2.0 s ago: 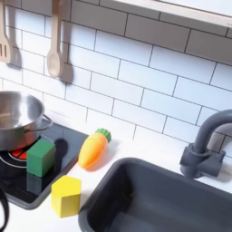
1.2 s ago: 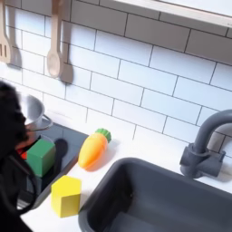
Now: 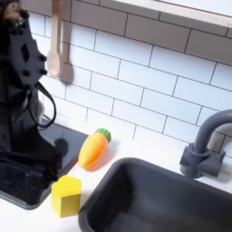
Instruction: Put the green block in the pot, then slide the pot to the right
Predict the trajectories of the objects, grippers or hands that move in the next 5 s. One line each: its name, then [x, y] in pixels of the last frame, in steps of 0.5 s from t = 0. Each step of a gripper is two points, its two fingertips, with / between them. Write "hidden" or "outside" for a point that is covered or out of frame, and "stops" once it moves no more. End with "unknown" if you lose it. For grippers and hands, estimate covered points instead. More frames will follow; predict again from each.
black robot gripper: [0, 190]/[33, 205] [0, 159]/[37, 172] [0, 134]/[40, 148] [4, 126]/[43, 139] [10, 127]/[47, 140] [20, 134]/[56, 147] [25, 140]/[61, 154] [25, 145]/[61, 158] [21, 150]/[56, 163] [21, 154]/[56, 167] [21, 159]/[55, 173]

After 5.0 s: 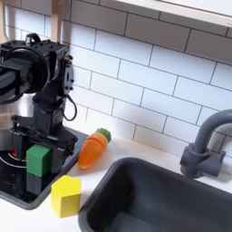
green block: [41, 158] [39, 159] [37, 160] [37, 147] [38, 126] [36, 98] [20, 76] [4, 77] [0, 86] [0, 93] [1, 102]
black robot gripper: [21, 159]/[55, 173] [22, 162]/[52, 173] [22, 164]/[48, 174] [24, 152]/[48, 161] [27, 131]/[50, 139] [25, 103]/[49, 111] [9, 83]/[34, 90] [2, 82]/[13, 89] [0, 90]/[7, 97] [0, 96]/[5, 103] [0, 98]/[8, 106]

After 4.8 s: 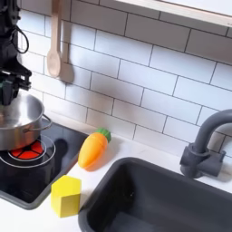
green block: [0, 95] [3, 111] [3, 115] [3, 116] [4, 116] [4, 116] [4, 116] [4, 116] [4, 116] [8, 121] [19, 130]
steel pot: [9, 121] [9, 121] [9, 121] [9, 121] [9, 121] [9, 121] [9, 121] [9, 121] [9, 121] [13, 125] [23, 131]
black robot gripper: [0, 98]/[6, 105] [0, 96]/[12, 107] [0, 100]/[13, 111] [0, 105]/[13, 116] [0, 107]/[15, 119] [0, 108]/[16, 119] [0, 110]/[17, 122] [0, 114]/[17, 126] [0, 118]/[18, 130] [0, 123]/[25, 135] [5, 133]/[35, 145]

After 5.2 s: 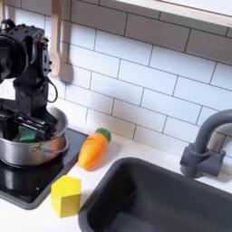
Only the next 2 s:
green block: [27, 135] [33, 141] [38, 146] [42, 148] [44, 149]
steel pot: [29, 135] [34, 140] [38, 145] [41, 147] [42, 148]
black robot gripper: [10, 140]/[41, 152] [15, 146]/[46, 158] [20, 151]/[51, 163] [23, 154]/[55, 165] [29, 142]/[61, 155]

